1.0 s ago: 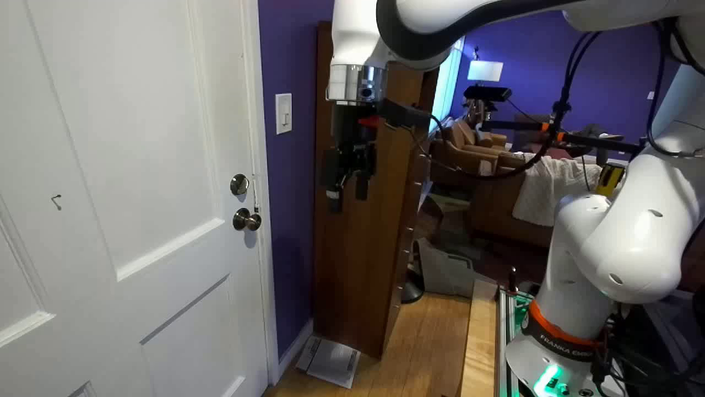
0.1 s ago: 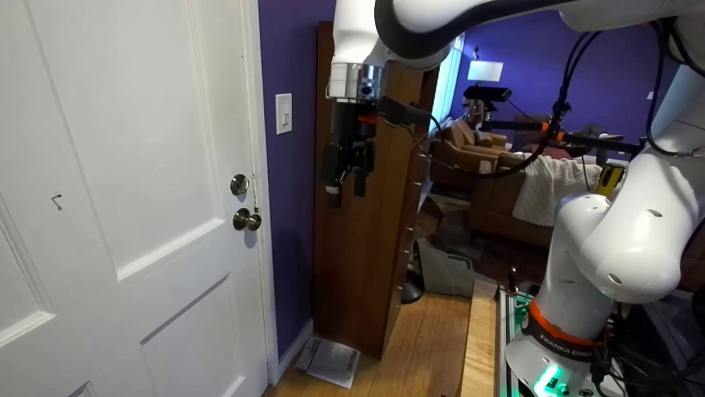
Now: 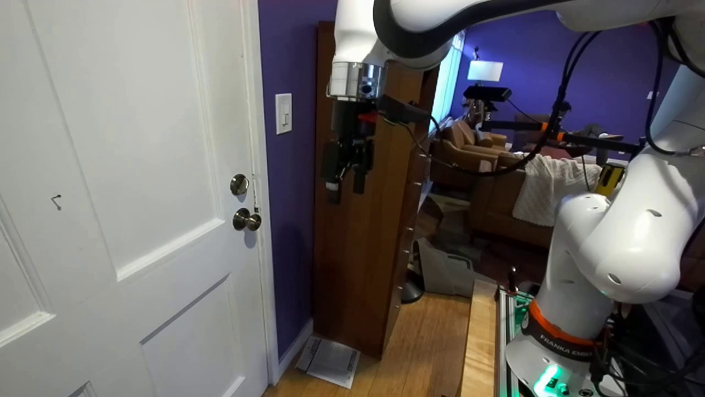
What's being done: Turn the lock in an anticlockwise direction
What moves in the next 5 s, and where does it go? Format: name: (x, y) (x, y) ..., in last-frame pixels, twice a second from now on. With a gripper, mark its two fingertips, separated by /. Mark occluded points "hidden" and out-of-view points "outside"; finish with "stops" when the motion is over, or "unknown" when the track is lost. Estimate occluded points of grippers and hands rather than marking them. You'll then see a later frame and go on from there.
gripper: (357, 193)/(335, 202) (349, 173)/(333, 174) (336, 168)/(324, 165) (322, 174)/(309, 171) (321, 173)/(308, 170) (300, 180)/(287, 178) (276, 186)/(273, 185) (266, 185)/(265, 185) (258, 186)/(258, 186) (252, 185)/(252, 185) (249, 185)/(249, 185)

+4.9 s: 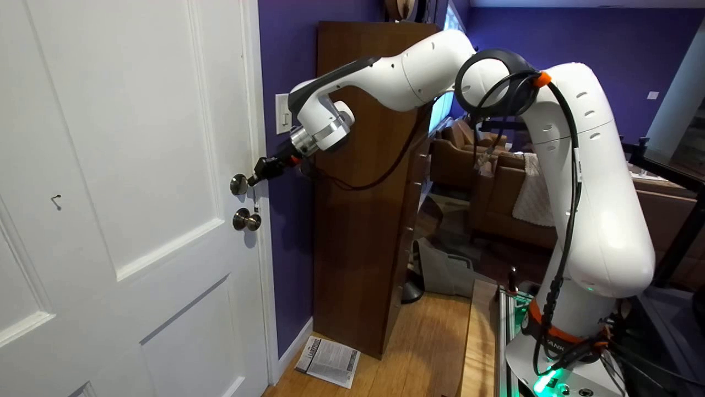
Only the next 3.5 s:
gripper: (250, 185)/(249, 185) (248, 184)/(248, 184) (239, 183)/(239, 183) (243, 184)/(243, 184) (273, 183)/(267, 183) (306, 177)/(287, 180) (322, 172)/(301, 177) (334, 170)/(315, 176)

